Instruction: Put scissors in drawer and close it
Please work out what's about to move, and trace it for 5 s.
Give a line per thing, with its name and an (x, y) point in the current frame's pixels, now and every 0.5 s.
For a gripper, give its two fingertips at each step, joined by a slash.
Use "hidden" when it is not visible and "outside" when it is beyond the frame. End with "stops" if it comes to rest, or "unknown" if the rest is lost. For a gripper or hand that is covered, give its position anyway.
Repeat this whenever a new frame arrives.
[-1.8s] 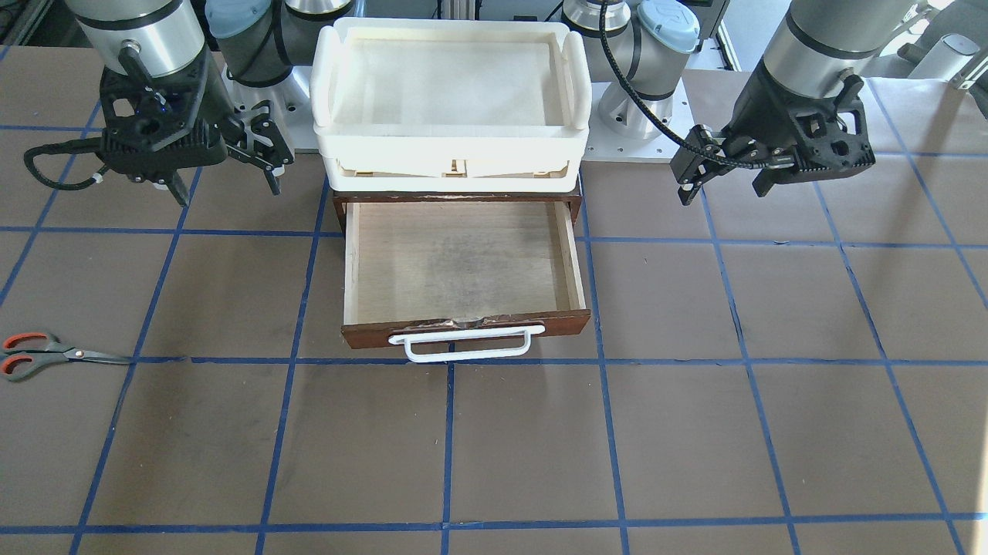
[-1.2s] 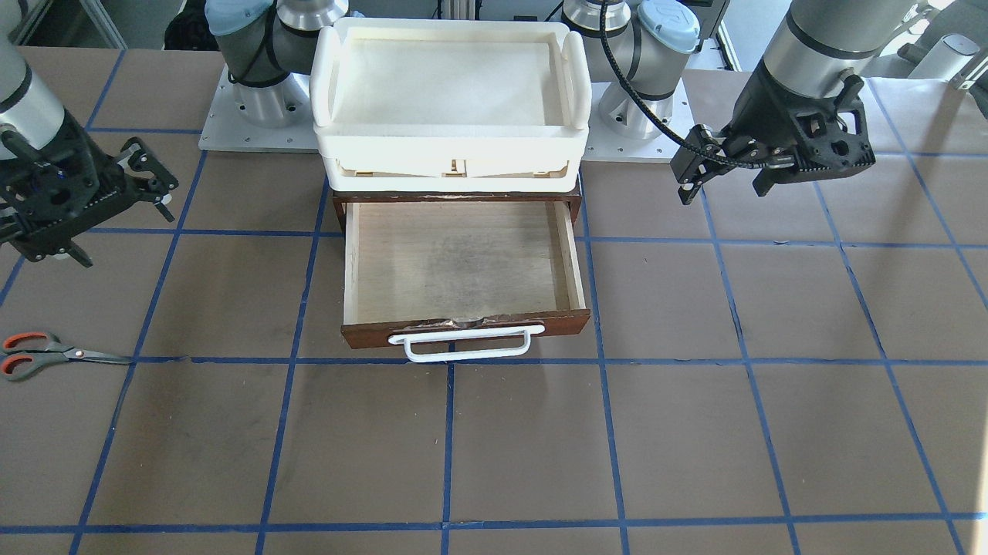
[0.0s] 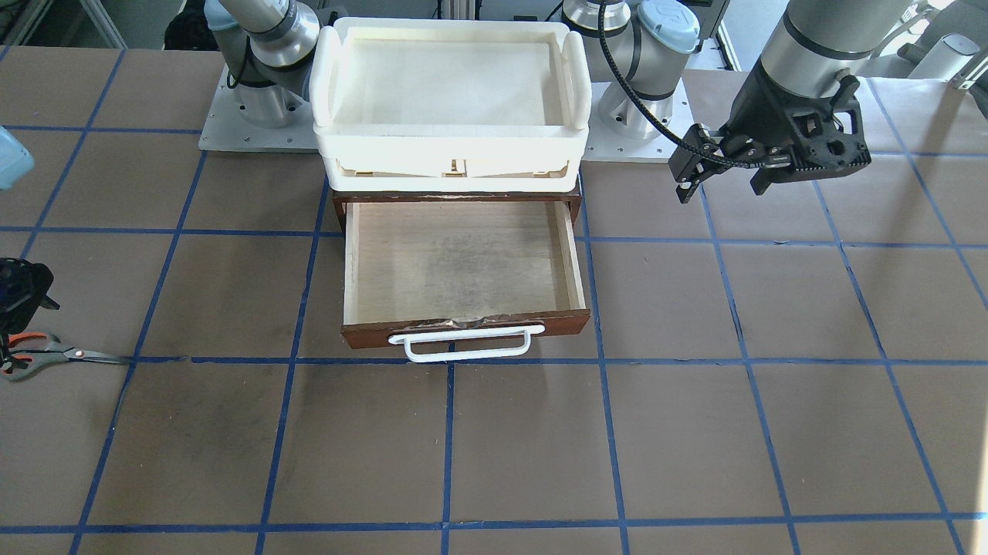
orange-handled scissors: (52, 356) (52, 356) (52, 356) (52, 356) (52, 356) (52, 355) (58, 352) (86, 342) (114, 333) (168, 318) (303, 287)
left gripper: (0, 347)/(15, 364) (17, 357)/(37, 374) (27, 356)/(42, 380) (33, 356)/(43, 376) (37, 356)/(42, 371) (37, 354)/(41, 367) (44, 349)/(46, 363) (72, 339)/(71, 353) (99, 328)/(95, 344) (154, 314)/(148, 330) (294, 288)/(290, 305)

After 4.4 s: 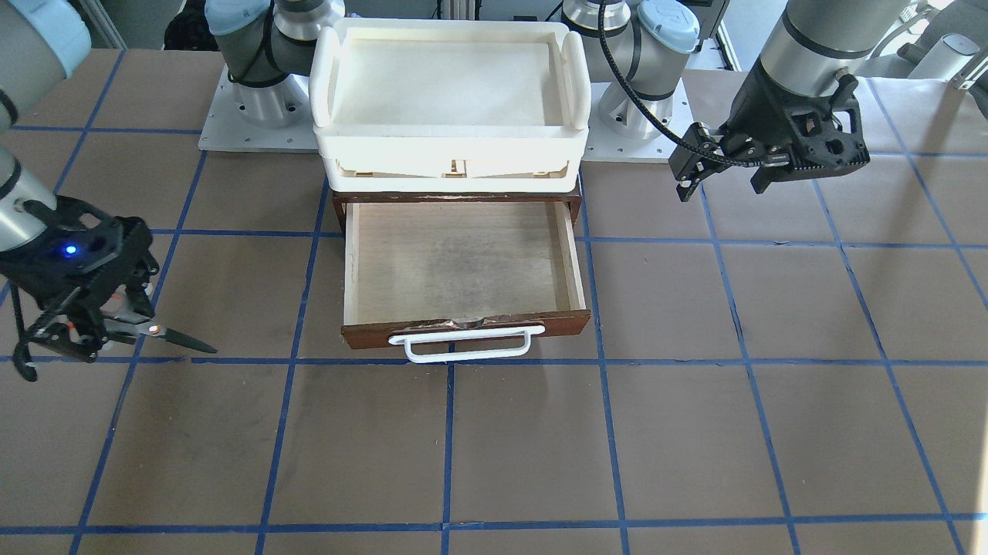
orange-handled scissors: (136, 325) (270, 294) (405, 263) (440, 262) (452, 268) (460, 272) stops
left gripper: (120, 321)/(114, 336) (261, 295)/(256, 311) (401, 269)/(398, 285) (439, 268)/(436, 285) (453, 274)/(451, 290) (462, 277)/(461, 294) (465, 277)/(464, 296) (467, 277)/(467, 299) (432, 266)/(431, 288) (391, 253)/(390, 274) (319, 234)/(342, 243)
right gripper: (682, 200)/(758, 193) (682, 200)/(758, 193) (682, 200)/(758, 193) (682, 200)/(758, 192) (682, 199)/(758, 192) (682, 198)/(758, 191) (682, 197)/(757, 189) (682, 196)/(756, 188) (689, 213)/(764, 205) (698, 233)/(773, 223) (682, 271)/(758, 261)

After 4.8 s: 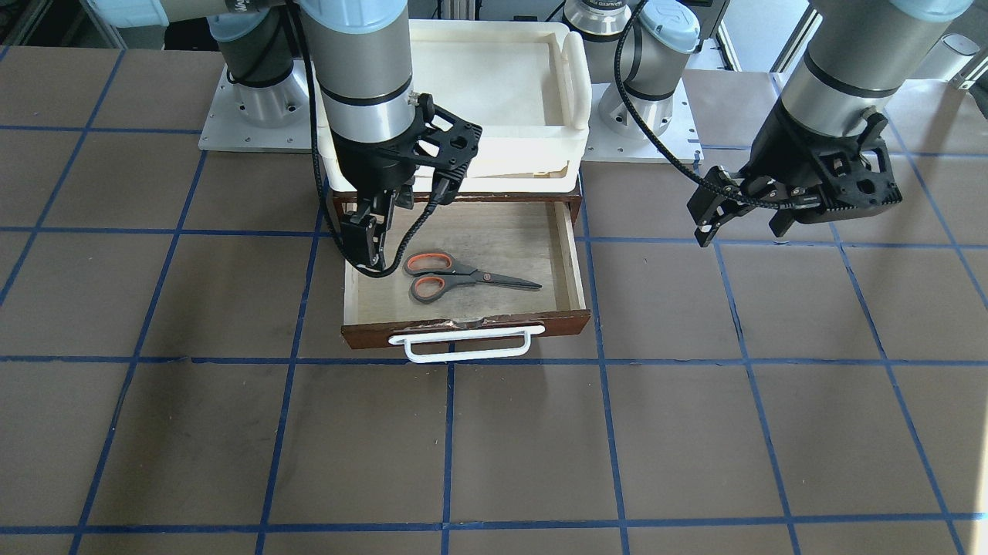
orange-handled scissors: (463, 276) (463, 276) (463, 276) (463, 276) (463, 276) (463, 276) (463, 276) (463, 266) (462, 252) (462, 238) (462, 227)
wooden drawer with white handle: (463, 274) (463, 274) (463, 274) (463, 274) (463, 274) (463, 274) (463, 274) (462, 264) (461, 249) (460, 233) (458, 222)
left gripper: (367, 245)/(366, 267) (250, 219)/(308, 210) (171, 195)/(266, 174) (162, 176)/(256, 172) (156, 167)/(250, 166) (151, 160)/(246, 159) (152, 155)/(248, 153) (153, 151)/(249, 149) stops
right gripper: (702, 245)/(778, 234) (654, 306)/(730, 298) (591, 361)/(668, 356) (505, 406)/(582, 403) (469, 407)/(548, 404) (454, 389)/(535, 386) (453, 374)/(531, 371) (453, 358)/(531, 355) (452, 340)/(530, 337) (451, 323)/(529, 320) (445, 310)/(524, 306)

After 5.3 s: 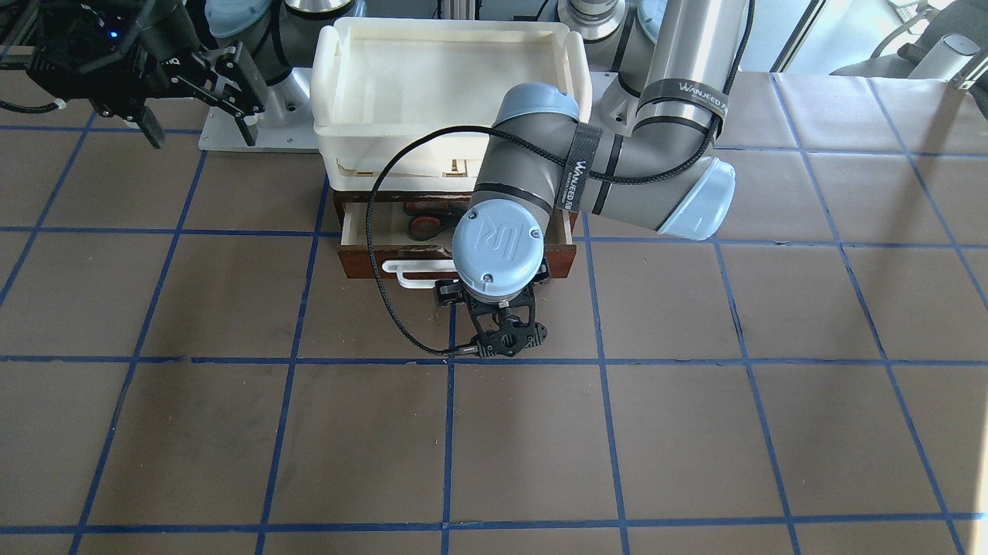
wooden drawer with white handle: (457, 214) (455, 206) (455, 202) (456, 200) (457, 198) (457, 196) stops
right gripper: (442, 301)/(520, 298) (438, 291)/(516, 287) (438, 287)/(514, 284) (439, 288)/(515, 284) (440, 286)/(516, 281) (440, 273)/(516, 268) (443, 275)/(519, 270) (446, 277)/(522, 272) (454, 281)/(530, 276) (539, 307)/(618, 301) (614, 325)/(696, 317)

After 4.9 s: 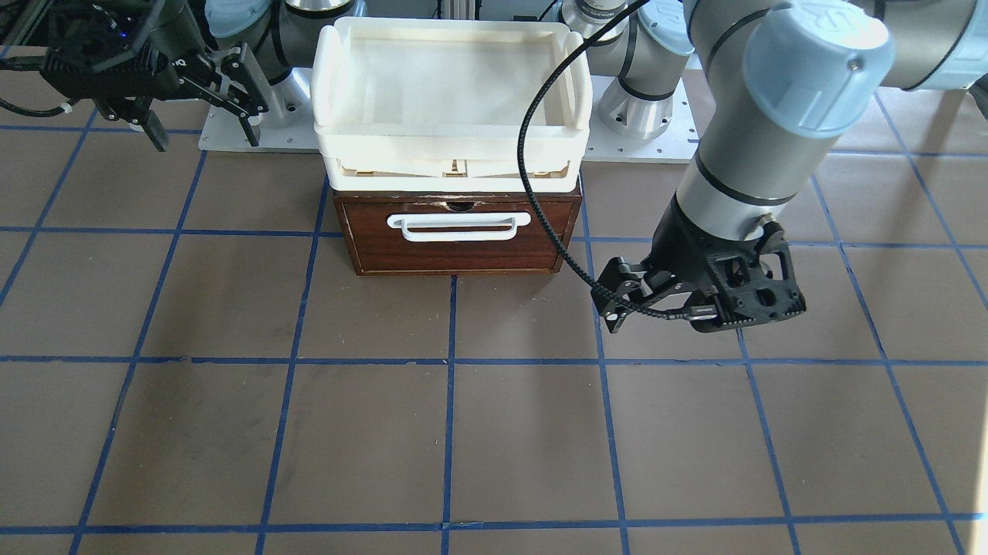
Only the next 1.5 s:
right gripper: (611, 330)/(693, 322) (632, 293)/(712, 286) (653, 257)/(732, 249) (668, 230)/(746, 222)

